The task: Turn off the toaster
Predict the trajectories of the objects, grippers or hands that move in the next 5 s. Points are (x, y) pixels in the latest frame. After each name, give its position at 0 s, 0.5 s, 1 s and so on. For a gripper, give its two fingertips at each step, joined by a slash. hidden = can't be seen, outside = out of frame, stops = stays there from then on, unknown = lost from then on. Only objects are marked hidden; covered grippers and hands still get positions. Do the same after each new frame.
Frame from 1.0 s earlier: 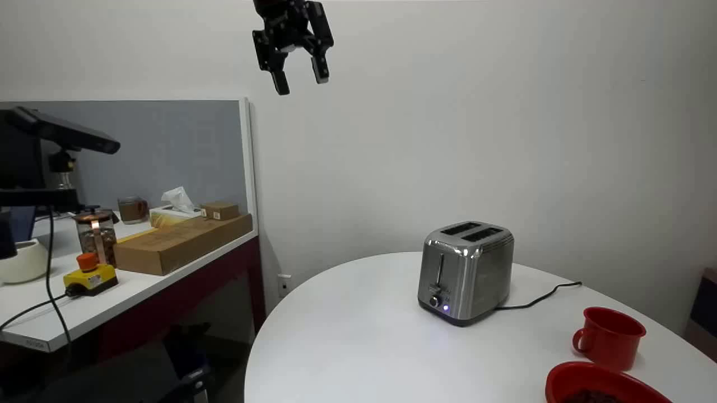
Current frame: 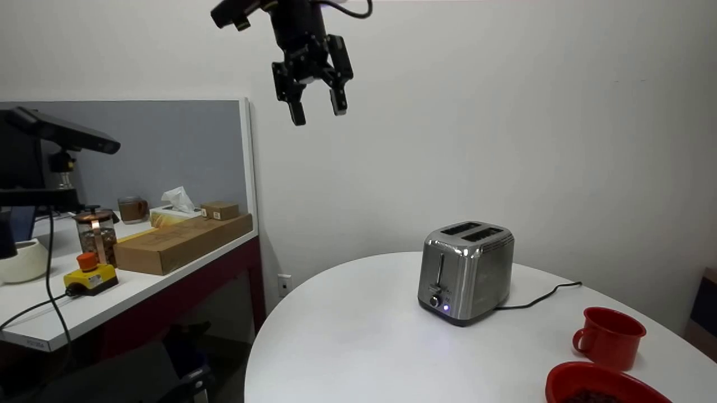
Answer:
gripper: (342, 114)/(305, 125) (391, 204)/(349, 203) (437, 268)/(394, 264) (457, 288)/(417, 281) (468, 305)/(429, 299) (472, 317)/(435, 312) (478, 327)/(441, 319) (479, 325)/(444, 315) (478, 322)/(443, 312) (475, 320)/(440, 309) (434, 324)/(400, 308)

